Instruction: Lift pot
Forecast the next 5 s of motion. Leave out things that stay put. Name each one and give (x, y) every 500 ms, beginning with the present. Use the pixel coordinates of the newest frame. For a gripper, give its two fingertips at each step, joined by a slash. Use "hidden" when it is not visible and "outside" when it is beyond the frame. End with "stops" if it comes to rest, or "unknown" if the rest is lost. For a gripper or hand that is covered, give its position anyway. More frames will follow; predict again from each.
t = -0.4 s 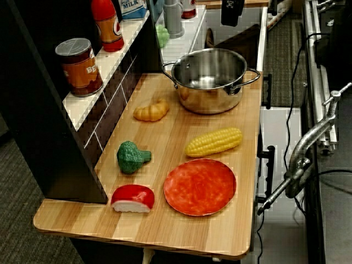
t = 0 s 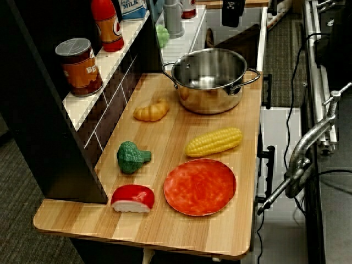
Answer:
stainless steel pot: (210, 81) (210, 81) (210, 81) (210, 81) (210, 81) (212, 85) (210, 73) (204, 55) (193, 21) (194, 5) (196, 4)
black robot gripper: (230, 26)/(234, 17) (218, 39)/(223, 29) (207, 51)/(211, 41) (207, 60)/(212, 50) (216, 67)/(221, 56) (227, 70)/(231, 61) (220, 54)/(223, 46) (210, 38)/(213, 30) outside outside outside

